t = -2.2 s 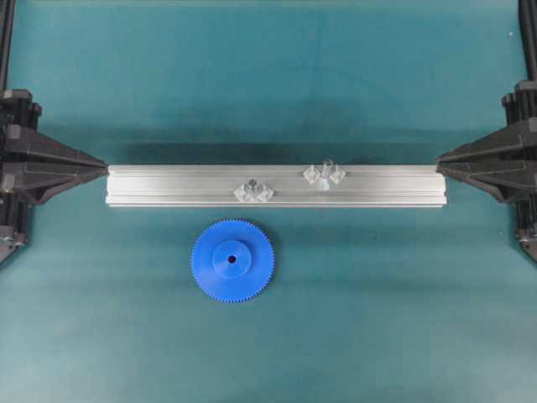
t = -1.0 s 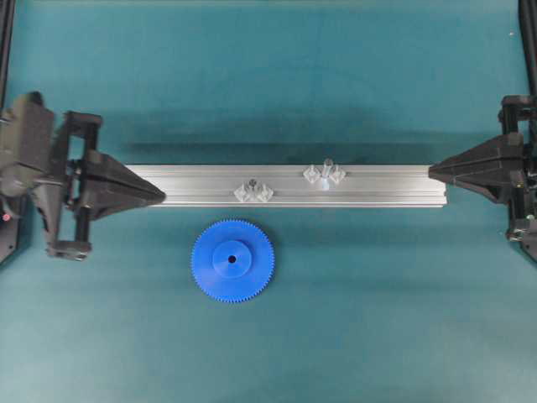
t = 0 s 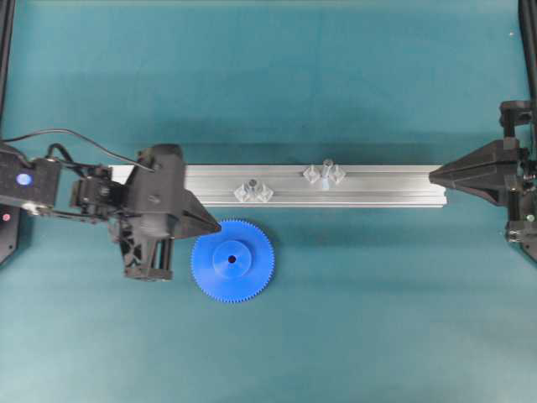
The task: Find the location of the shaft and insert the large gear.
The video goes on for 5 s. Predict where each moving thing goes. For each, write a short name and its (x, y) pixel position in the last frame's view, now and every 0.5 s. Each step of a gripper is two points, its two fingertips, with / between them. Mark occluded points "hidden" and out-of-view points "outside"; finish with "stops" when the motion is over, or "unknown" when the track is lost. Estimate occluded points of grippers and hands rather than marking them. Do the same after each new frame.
left gripper: (221, 226)/(221, 230) (225, 233)/(225, 239) (229, 241)/(228, 247) (233, 249)/(232, 256) (234, 242)/(232, 263) (235, 236)/(232, 272) (235, 231)/(231, 282) (235, 233)/(232, 284) (236, 233)/(233, 284) (236, 233)/(233, 284) (234, 240)/(232, 279)

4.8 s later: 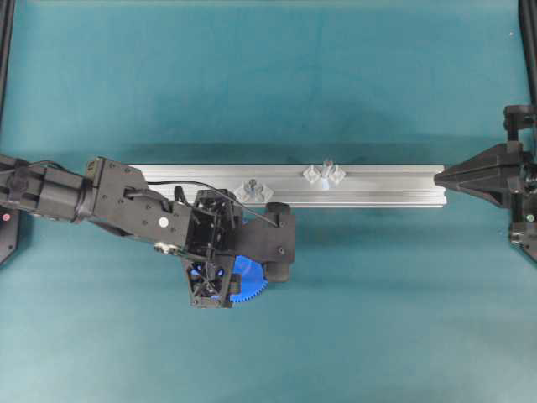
large blue gear: (232, 260) (232, 260) (232, 260) (240, 255) (256, 233) (277, 213) (294, 196) (312, 180) (321, 174) (330, 169) (335, 164)
left gripper: (234, 240)/(232, 279) (234, 240)/(232, 279) (233, 240)/(231, 279) (242, 234)/(240, 274) (258, 211)/(255, 251) (278, 191)/(275, 231) (296, 174)/(293, 215) (314, 158)/(312, 198) (323, 152)/(321, 193) (332, 147)/(330, 187) (338, 142)/(335, 182)

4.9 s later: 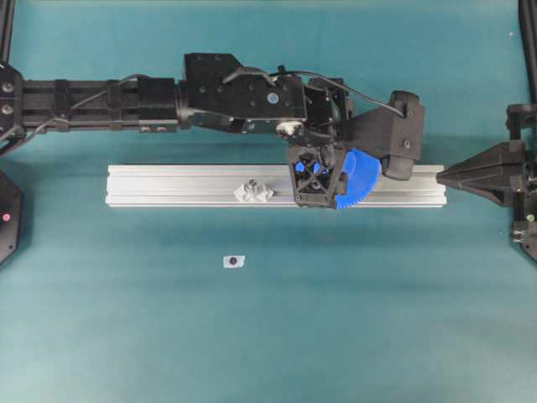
large blue gear: (336, 165) (332, 161) (329, 160) (329, 160) (328, 163) (327, 167) stops
left gripper: (339, 143)/(336, 183) (334, 139)/(332, 180) (331, 137)/(330, 178) (331, 138)/(330, 179) (330, 140)/(330, 180) (329, 142)/(330, 182) (328, 144)/(330, 184) (329, 143)/(330, 185) (330, 138)/(331, 188) (322, 128)/(322, 179) (302, 119)/(302, 172)

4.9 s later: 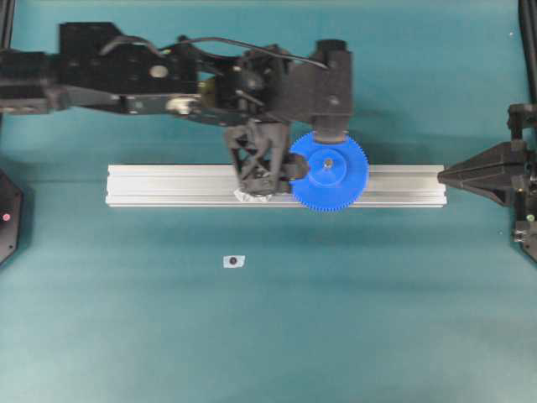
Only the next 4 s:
left gripper: (306, 118)/(306, 172) (283, 120)/(283, 174) (259, 121)/(260, 175) (239, 123)/(241, 177) (227, 124)/(229, 178) (245, 125)/(247, 179) (273, 129)/(274, 182) (281, 123)/(283, 177) (283, 119)/(285, 173)

